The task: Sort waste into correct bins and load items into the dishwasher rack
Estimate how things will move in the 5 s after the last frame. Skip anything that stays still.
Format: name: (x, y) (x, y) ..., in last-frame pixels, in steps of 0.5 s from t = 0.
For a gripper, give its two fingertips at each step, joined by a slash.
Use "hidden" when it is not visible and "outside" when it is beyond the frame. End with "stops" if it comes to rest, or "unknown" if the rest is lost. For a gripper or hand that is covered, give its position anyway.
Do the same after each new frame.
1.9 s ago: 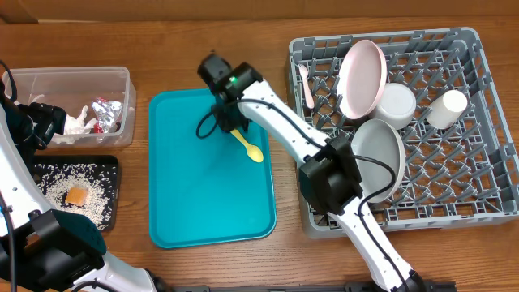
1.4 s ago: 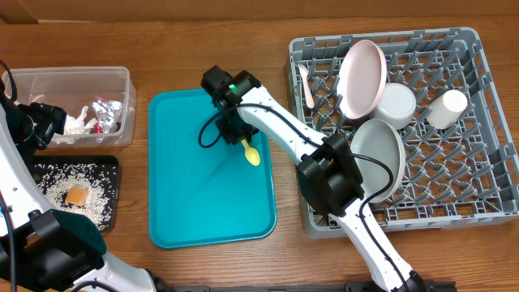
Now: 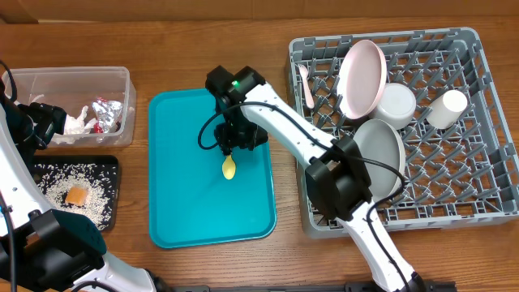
yellow plastic spoon: (230, 157) (230, 157) (230, 157) (230, 157) (234, 157) (244, 146) (273, 102) (316, 86) (308, 100) (302, 109) (302, 109)
robot's right gripper: (228, 156)/(250, 147) (212, 161)/(239, 156) (220, 166)/(245, 162) (223, 169)/(238, 167) (229, 171)/(240, 170) (243, 155)/(254, 154) (272, 112)/(284, 111) (311, 96)/(323, 93) (299, 106)/(329, 99) (299, 101)/(339, 96) (342, 78)/(393, 88)

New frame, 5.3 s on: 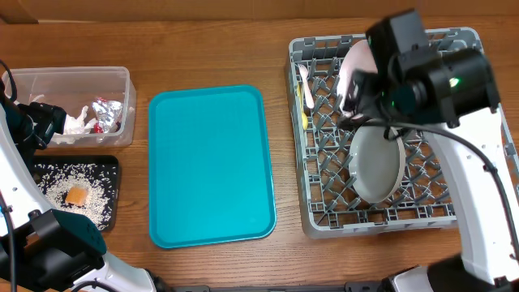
grey plate: (377, 161) (377, 161) (377, 161) (377, 161) (369, 157) (349, 154) (345, 153) stops
robot's left gripper: (38, 177)/(61, 134) (38, 177)/(61, 134) (38, 177)/(61, 134) (38, 177)/(61, 134) (38, 177)/(61, 134) (38, 177)/(61, 134) (38, 177)/(61, 134) (38, 177)/(61, 134) (38, 177)/(61, 134) (39, 175)/(63, 132) (82, 145)/(117, 105)
robot's right gripper: (359, 104)/(411, 117) (373, 153)/(424, 172) (363, 156)/(413, 175) (370, 129)/(419, 146) (359, 163)/(399, 164) (354, 178)/(390, 173) (363, 171)/(402, 164) stops

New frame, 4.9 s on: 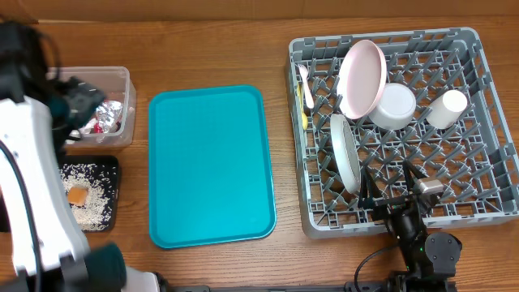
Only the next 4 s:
robot's left gripper: (67, 150)/(97, 109) (119, 197)/(160, 165) (123, 182)/(161, 156) (137, 164)/(174, 154) (142, 173)/(180, 168) (145, 174)/(185, 171) stops

